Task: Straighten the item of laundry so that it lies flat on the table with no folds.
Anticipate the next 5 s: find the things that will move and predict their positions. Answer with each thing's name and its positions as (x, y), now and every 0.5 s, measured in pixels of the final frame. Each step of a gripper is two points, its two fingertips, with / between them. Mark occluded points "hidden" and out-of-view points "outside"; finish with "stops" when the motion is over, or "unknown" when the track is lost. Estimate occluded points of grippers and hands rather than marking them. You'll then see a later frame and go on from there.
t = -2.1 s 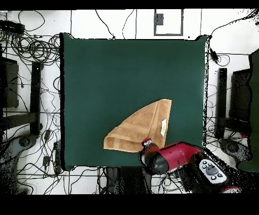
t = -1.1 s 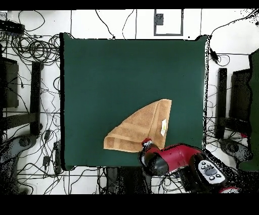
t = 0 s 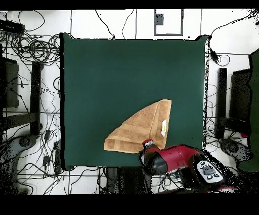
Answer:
gripper: (151, 145)/(151, 145) (151, 145)/(151, 145) (150, 140)/(152, 147) (150, 140)/(152, 146) (150, 138)/(152, 145) (152, 130)/(153, 138) (155, 125)/(156, 132) (158, 122)/(159, 129) (156, 121)/(157, 128) (154, 122)/(154, 129) (155, 118)/(155, 125)

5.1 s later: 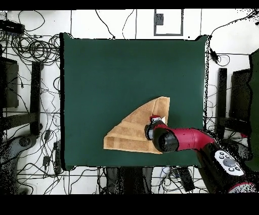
gripper: (154, 117)/(155, 124) (153, 115)/(154, 121) (149, 104)/(150, 110) (146, 102)/(147, 107) (146, 100)/(147, 106) (148, 94)/(148, 99) (157, 77)/(155, 79) (155, 77)/(153, 80) (148, 93)/(147, 99) (147, 94)/(147, 101) (145, 95)/(147, 101)

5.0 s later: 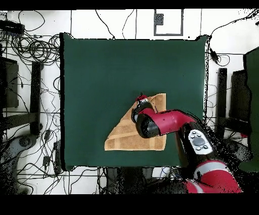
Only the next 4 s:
gripper: (145, 95)/(147, 102) (150, 101)/(153, 108) (171, 127)/(171, 135) (167, 135)/(167, 143) (159, 131)/(158, 139) (151, 120)/(151, 128) (145, 118)/(145, 125) (141, 124)/(141, 131) (141, 124)/(142, 131)

